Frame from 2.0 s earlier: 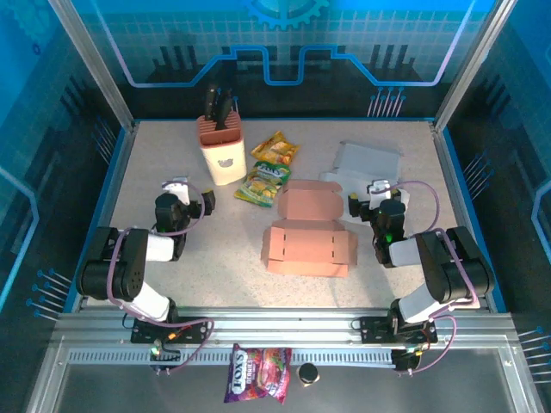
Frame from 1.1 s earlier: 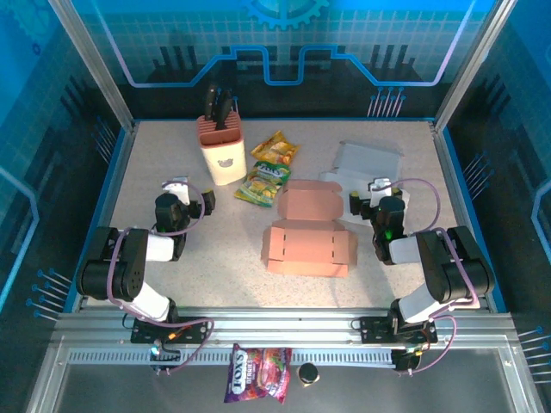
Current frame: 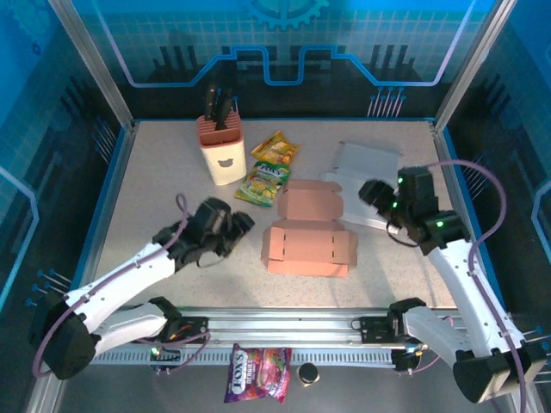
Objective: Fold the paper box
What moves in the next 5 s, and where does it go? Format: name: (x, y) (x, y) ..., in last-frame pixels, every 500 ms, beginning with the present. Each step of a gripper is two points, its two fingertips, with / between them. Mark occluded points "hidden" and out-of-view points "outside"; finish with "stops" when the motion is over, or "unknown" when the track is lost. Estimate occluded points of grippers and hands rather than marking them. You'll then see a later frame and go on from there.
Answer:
pink paper box: (310, 231) (310, 231) (310, 231) (310, 231) (311, 227) (312, 222) (311, 222) (311, 220) (313, 216) (317, 207) (315, 185)
robot's left gripper: (237, 239)/(250, 224) (265, 267)/(273, 249) (272, 263)/(276, 250) (270, 259)/(273, 251) (273, 253)/(273, 253) (277, 242)/(277, 242) (277, 243)/(277, 242) (279, 241)/(279, 241) (279, 239)/(279, 239) (273, 232)/(280, 211) (240, 191)/(255, 174)
robot's right gripper: (366, 190)/(383, 204) (341, 238)/(354, 254) (337, 243)/(349, 260) (335, 246)/(346, 263) (335, 249)/(344, 267) (323, 254)/(333, 277) (314, 242)/(322, 262) (316, 238)/(320, 251) (317, 239)/(317, 242) (320, 209)/(320, 210) (323, 167)/(323, 167)

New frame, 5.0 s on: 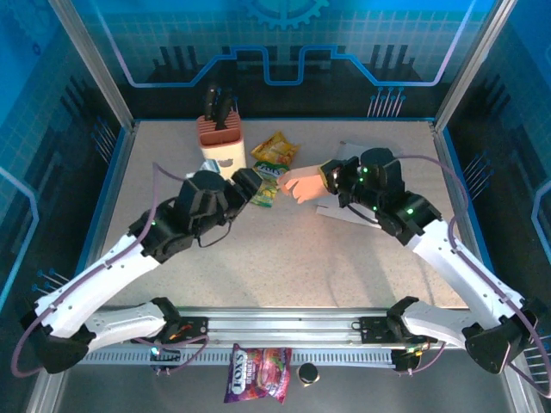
pink paper box: (314, 183) (320, 210) (305, 229) (293, 231) (292, 230) (291, 226) (292, 227) (294, 226) stops
robot's left gripper: (244, 197)/(258, 179) (219, 182)/(235, 166) (222, 200)/(240, 188) (232, 219)/(248, 209) (237, 222)/(253, 212) (236, 219)/(251, 214) (236, 216)/(252, 217) (242, 228)/(262, 235) (242, 226)/(251, 228) (247, 228)/(247, 228) (248, 237)/(248, 237)
robot's right gripper: (322, 168)/(322, 169) (326, 192)/(327, 192) (295, 196)/(295, 197) (282, 198)/(282, 199) (277, 194)/(278, 194) (279, 197)/(279, 198) (280, 196)/(280, 197) (281, 195)/(281, 195) (282, 195)/(282, 196) (285, 186)/(289, 200) (291, 191)/(295, 205)

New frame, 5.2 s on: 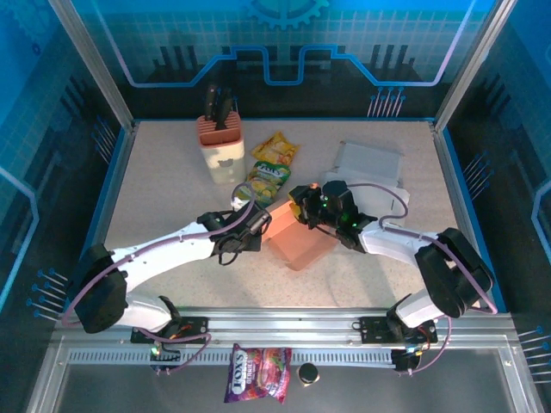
pink paper box: (297, 229) (294, 229) (292, 231) (287, 232) (282, 233) (276, 235) stops
robot's left gripper: (248, 237)/(248, 237) (247, 238)/(248, 238) (239, 240)/(247, 240) (203, 230)/(214, 225) (212, 247)/(220, 244) (223, 243)/(233, 242) (234, 241)/(243, 242) (242, 242)/(249, 244) (244, 240)/(250, 241) stops
robot's right gripper: (289, 194)/(291, 204) (287, 200)/(288, 204) (284, 202)/(284, 203) (268, 205)/(268, 206) stops

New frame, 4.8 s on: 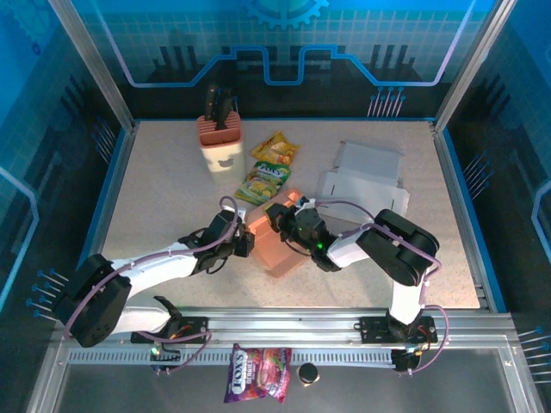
pink paper box: (275, 234) (276, 233) (278, 233) (279, 232) (277, 237) (275, 223) (281, 218) (283, 219) (283, 220) stops
robot's left gripper: (244, 237)/(251, 238) (244, 235)/(251, 236) (248, 231)/(248, 231) (248, 230)/(249, 230) (245, 230)/(245, 230) (239, 218)/(239, 218) (252, 212)/(252, 212) (253, 214)/(253, 214) stops
robot's right gripper: (266, 208)/(266, 209) (267, 208)/(267, 208) (268, 206)/(269, 207) (268, 205)/(268, 208) (280, 195)/(285, 213) (329, 170)/(340, 183) (318, 176)/(328, 179) (311, 182)/(319, 183) (310, 185)/(315, 185) (303, 194)/(308, 193) (324, 177)/(331, 177)

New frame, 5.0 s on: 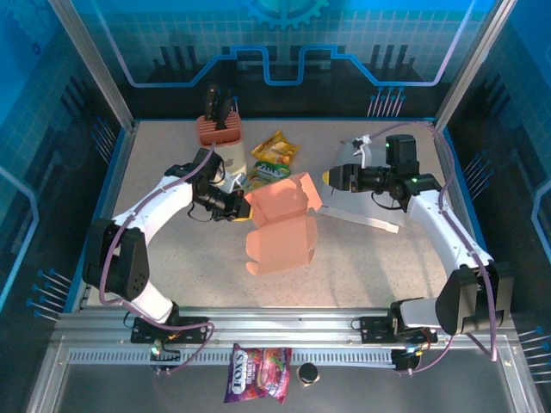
pink paper box: (282, 224) (282, 224) (282, 225) (282, 225) (282, 231) (281, 237) (281, 244) (281, 245) (282, 248) stops
robot's left gripper: (252, 218)/(252, 218) (252, 218)/(252, 218) (252, 217)/(252, 217) (252, 218)/(252, 218) (250, 222)/(250, 222) (253, 235)/(253, 235) (253, 234)/(257, 233) (256, 235)/(256, 235) (252, 238)/(256, 237) (256, 240)/(257, 240) (256, 243)/(256, 243)
robot's right gripper: (324, 177)/(331, 177) (310, 182)/(316, 183) (298, 191)/(305, 189) (296, 195)/(302, 192) (298, 201)/(299, 201) (301, 212)/(301, 212) (302, 219)/(303, 219) (305, 222)/(305, 222) (305, 225)/(305, 225) stops

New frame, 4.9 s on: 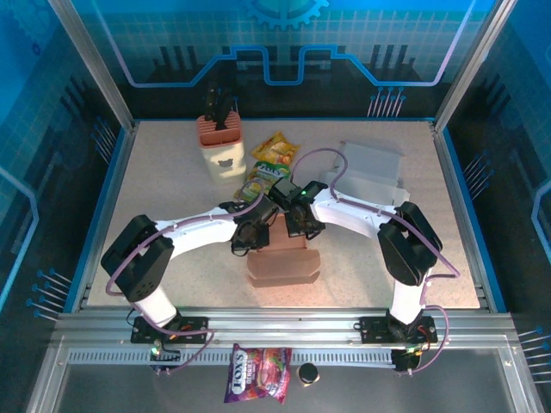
robot's right gripper: (306, 229)/(306, 229) (306, 231)/(307, 231) (306, 234)/(312, 234) (308, 236)/(309, 236) (307, 239)/(314, 239) (309, 241)/(310, 241) (309, 242)/(313, 242) (307, 223)/(321, 223) (308, 225)/(311, 224) stops

